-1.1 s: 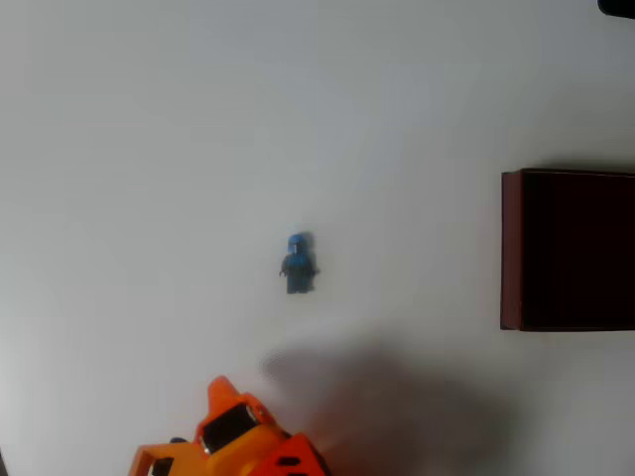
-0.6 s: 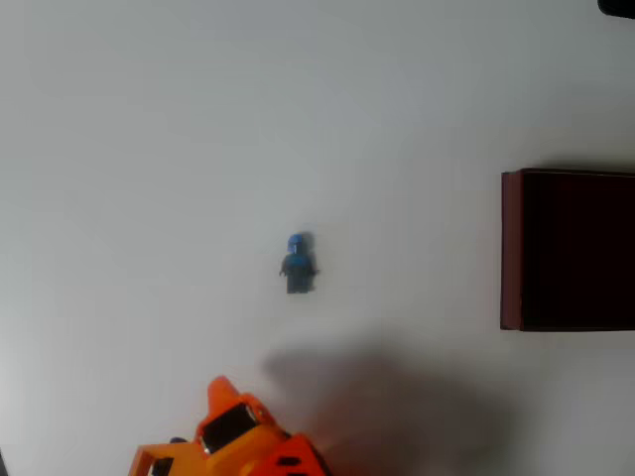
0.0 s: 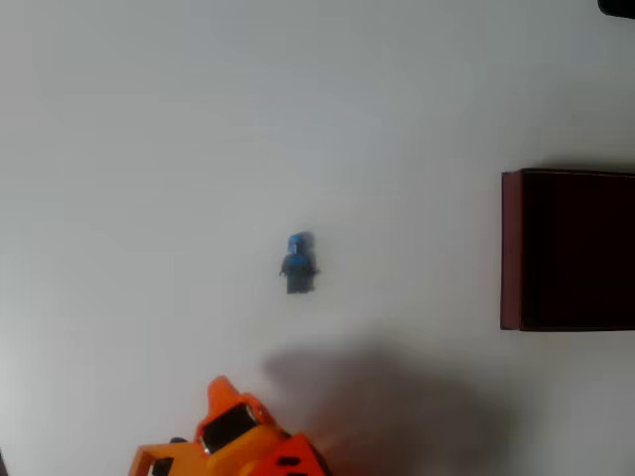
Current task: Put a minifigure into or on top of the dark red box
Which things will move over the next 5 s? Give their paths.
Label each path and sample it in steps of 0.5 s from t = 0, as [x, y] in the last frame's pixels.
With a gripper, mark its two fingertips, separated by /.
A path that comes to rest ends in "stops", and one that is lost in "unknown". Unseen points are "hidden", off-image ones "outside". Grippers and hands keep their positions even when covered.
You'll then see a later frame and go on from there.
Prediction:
gripper: [221, 383]/[221, 383] [220, 382]/[210, 368] [212, 384]/[218, 377] [251, 363]/[299, 344] [275, 327]/[327, 318] [288, 305]/[339, 306] [282, 292]/[332, 296] [269, 281]/[317, 283] [275, 286]/[322, 288] [284, 292]/[322, 294] [284, 290]/[295, 290]

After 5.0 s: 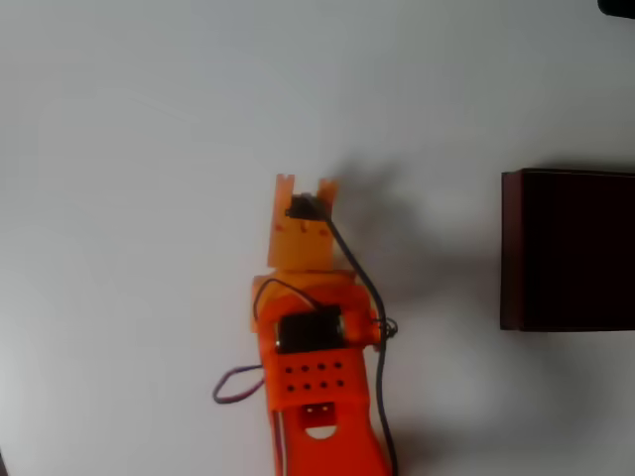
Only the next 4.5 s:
gripper: [284, 290]/[295, 290] [308, 272]/[319, 270] [498, 277]/[510, 274] [540, 293]/[562, 288] [502, 290]/[521, 280] [320, 316]/[320, 315] [255, 356]/[255, 356] [217, 376]/[217, 376] [222, 384]/[222, 382] [223, 384]/[223, 384]

